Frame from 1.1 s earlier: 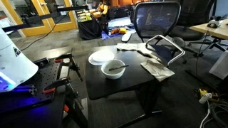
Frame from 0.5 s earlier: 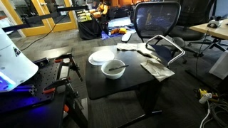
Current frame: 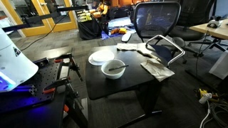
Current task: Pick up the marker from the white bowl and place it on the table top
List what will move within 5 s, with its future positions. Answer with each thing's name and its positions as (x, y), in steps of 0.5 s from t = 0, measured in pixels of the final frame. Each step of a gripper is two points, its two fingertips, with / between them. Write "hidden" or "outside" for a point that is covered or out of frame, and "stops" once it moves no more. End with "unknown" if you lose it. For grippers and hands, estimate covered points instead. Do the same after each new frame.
black marker: (119, 68) (119, 68) (119, 68) (119, 68) (119, 68) (119, 68) (119, 68) (119, 68) (119, 66) (121, 62) (123, 58)
gripper: outside (109, 19)/(110, 14) (110, 35)/(114, 29) (112, 47)/(117, 39) (116, 57)/(121, 48) (114, 64)/(119, 55) (115, 67)/(118, 61) (115, 69)/(118, 63) (117, 71)/(119, 67) (119, 71)/(119, 69) (122, 67)/(122, 66)

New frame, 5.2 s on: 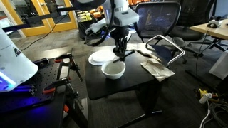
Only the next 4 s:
black marker: (124, 57) (125, 37) (123, 27) (122, 29) (122, 36) (124, 42) (124, 46) (124, 50) (124, 53)
gripper: (123, 61)/(123, 60) (125, 40)/(125, 39) (122, 30)/(122, 29) (121, 33)/(121, 32) (122, 39)/(122, 38) (123, 45)/(123, 44) (123, 49)/(123, 48) (127, 49)/(126, 44) (128, 46)/(126, 39)

